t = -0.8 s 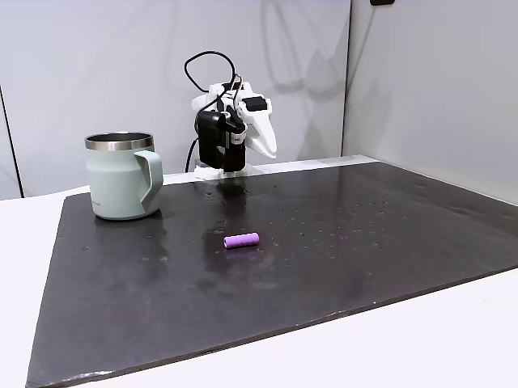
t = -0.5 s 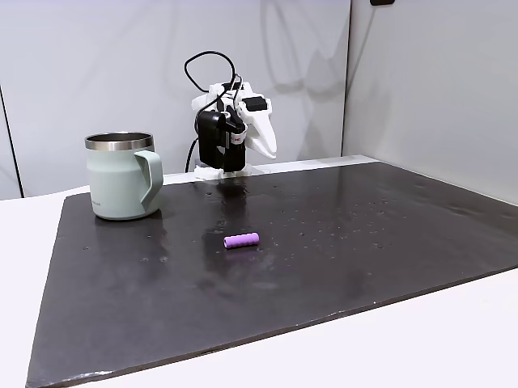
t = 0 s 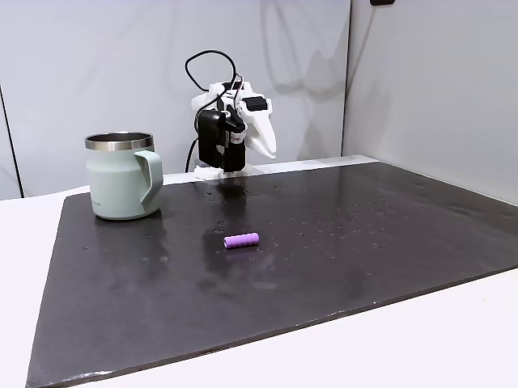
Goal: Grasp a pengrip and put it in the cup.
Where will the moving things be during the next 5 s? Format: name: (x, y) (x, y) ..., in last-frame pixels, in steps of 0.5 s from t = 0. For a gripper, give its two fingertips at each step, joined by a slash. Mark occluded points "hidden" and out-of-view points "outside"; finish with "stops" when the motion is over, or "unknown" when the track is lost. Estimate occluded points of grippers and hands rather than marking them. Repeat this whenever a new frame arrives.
purple pen grip: (241, 240) (241, 240) (241, 240) (241, 240) (241, 240) (241, 240) (240, 238) (228, 208) (203, 154) (178, 100) (149, 85)
white robot gripper: (275, 153)/(274, 158) (278, 97)/(275, 103) (261, 103)/(256, 113) (244, 110)/(237, 124) (234, 189)/(226, 187) (239, 233)/(229, 226) (240, 242)/(236, 238) (227, 211)/(225, 207) (201, 156)/(201, 153) (175, 101)/(178, 99) (145, 85)/(149, 84)

